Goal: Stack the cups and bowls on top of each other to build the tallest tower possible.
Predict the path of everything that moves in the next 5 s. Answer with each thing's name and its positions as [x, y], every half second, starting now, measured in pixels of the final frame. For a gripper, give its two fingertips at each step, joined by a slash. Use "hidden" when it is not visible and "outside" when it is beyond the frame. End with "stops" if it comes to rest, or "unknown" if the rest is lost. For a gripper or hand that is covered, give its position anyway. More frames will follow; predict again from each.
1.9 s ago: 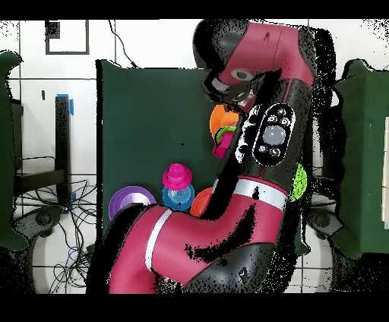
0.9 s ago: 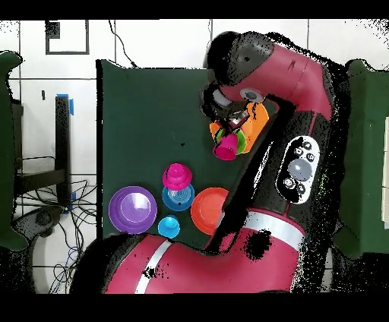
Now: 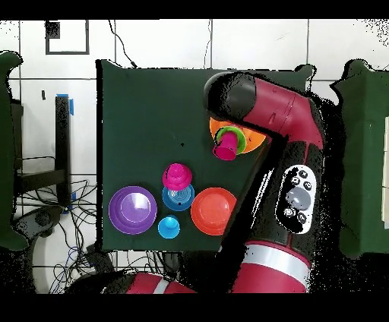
large orange bowl: [239, 124] [239, 124] [239, 124] [239, 125] [236, 123] [236, 123] [236, 123] [236, 123] [236, 123] [233, 124] [217, 130]
pink cup: [226, 147] [226, 147] [226, 147] [225, 151] [233, 155] [235, 152] [235, 151] [235, 151] [235, 152] [235, 153] [241, 160]
gripper: [239, 87]/[249, 97] [240, 86]/[251, 94] [237, 98]/[248, 105] [225, 117]/[235, 124] [221, 128]/[231, 136] [237, 116]/[237, 116] [239, 114]/[239, 114] [238, 111]/[238, 111] [238, 101]/[238, 101] [223, 110]/[223, 110] [212, 142]/[212, 142]

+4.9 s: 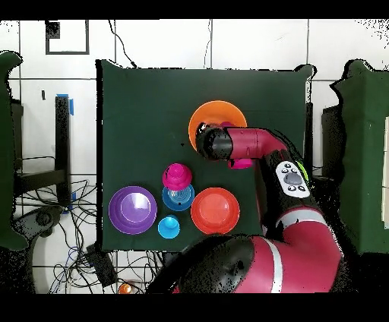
pink cup: [241, 160] hidden hidden hidden hidden hidden hidden hidden [271, 147] stops
gripper: [213, 130]/[213, 130] [215, 175]/[215, 175] [223, 186]/[223, 186] [223, 144]/[223, 144] [222, 110]/[222, 110] [210, 103]/[210, 103] [203, 95]/[203, 95] [214, 86]/[214, 86] [228, 98]/[230, 98] [223, 101]/[236, 104] [221, 99]/[233, 103]

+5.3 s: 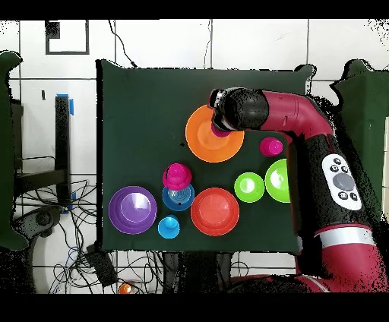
gripper: [220, 98]/[232, 102] [214, 100]/[226, 104] [211, 104]/[223, 109] [208, 107]/[220, 111] [205, 107]/[216, 111] [199, 110]/[211, 113] [206, 112]/[206, 112] [210, 114]/[210, 114] [222, 115]/[223, 116] [224, 112]/[236, 115] [225, 107]/[237, 111]

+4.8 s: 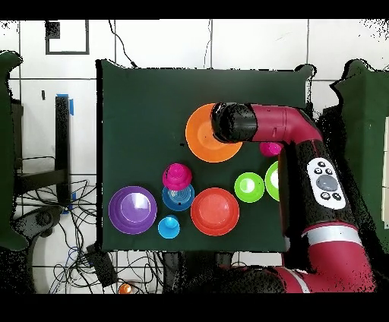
gripper: [224, 110]/[236, 114] [225, 108]/[236, 111] [222, 112]/[233, 115] [218, 114]/[229, 117] [213, 111]/[224, 115] [209, 110]/[220, 113] [208, 111]/[220, 114] [204, 120]/[215, 122] [202, 128]/[213, 131] [215, 125]/[215, 125] [221, 127]/[221, 127]

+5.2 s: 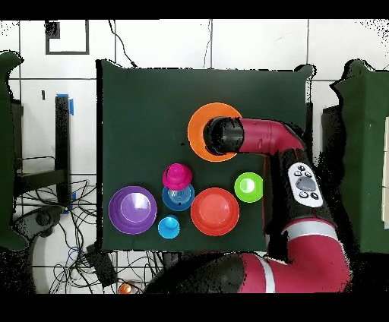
gripper: [224, 129]/[224, 129] [228, 127]/[228, 127] [216, 123]/[216, 123] [208, 120]/[208, 120] [202, 121]/[202, 121] [200, 126]/[200, 126] [208, 131]/[208, 131] [215, 131]/[215, 131] [216, 130]/[216, 130] stops

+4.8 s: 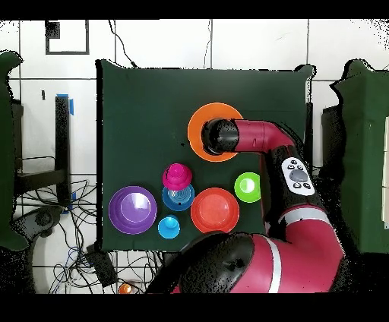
gripper: [218, 130]/[218, 130] [219, 128]/[219, 128] [216, 126]/[216, 126] [216, 125]/[216, 125] [215, 125]/[215, 125] [215, 125]/[215, 125] [214, 125]/[214, 125] [213, 125]/[213, 125] [213, 124]/[213, 124] [207, 122]/[207, 122] [198, 120]/[209, 123]

